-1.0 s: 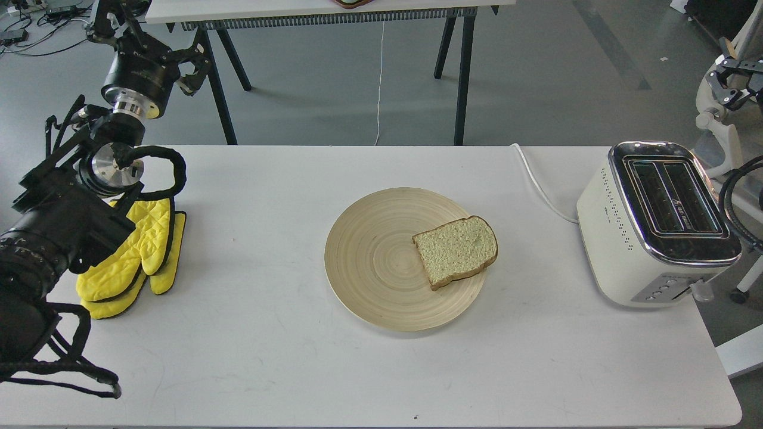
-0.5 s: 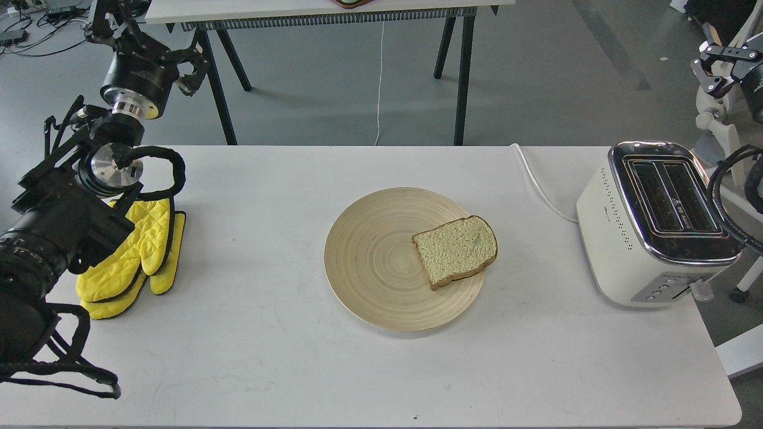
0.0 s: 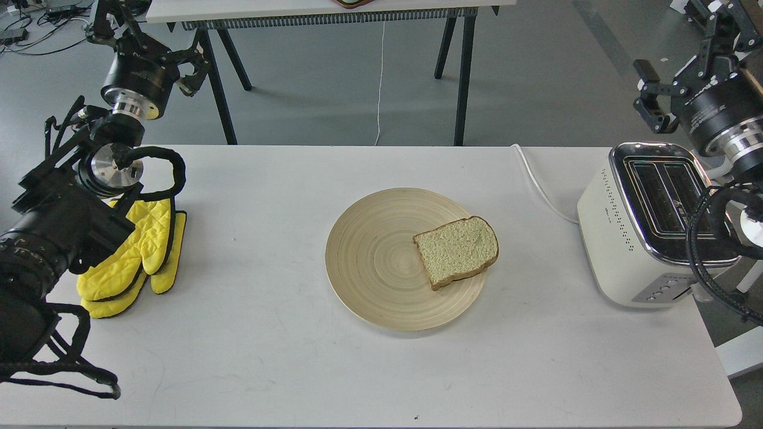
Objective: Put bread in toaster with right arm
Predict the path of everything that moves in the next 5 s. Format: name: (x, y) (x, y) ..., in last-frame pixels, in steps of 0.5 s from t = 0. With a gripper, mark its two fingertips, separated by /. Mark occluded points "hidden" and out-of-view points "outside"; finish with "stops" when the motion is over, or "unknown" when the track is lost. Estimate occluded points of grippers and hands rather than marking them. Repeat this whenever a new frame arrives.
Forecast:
slice of bread: (455, 250) (455, 250) (455, 250) (455, 250) (451, 249) (449, 244) (521, 194) (675, 149) (693, 163) (694, 172) (675, 185)
robot's right gripper: (670, 19)/(624, 77) (543, 157)/(543, 195) (505, 213)/(519, 235) (486, 228)/(494, 239) (490, 231)/(491, 233) (487, 226)/(487, 226) (556, 172)/(556, 172) (729, 112)/(729, 112) outside (742, 144)/(742, 144) (700, 159)/(718, 169)

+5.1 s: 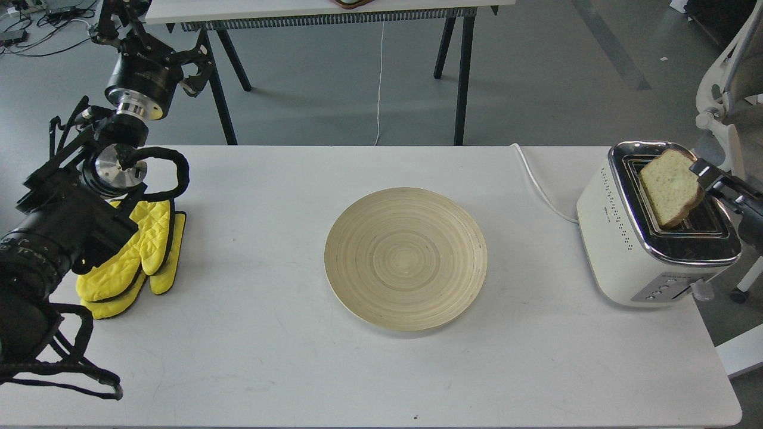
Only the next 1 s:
robot's right gripper: (689, 160)/(711, 173) (692, 67)/(707, 105) outside/(632, 49)

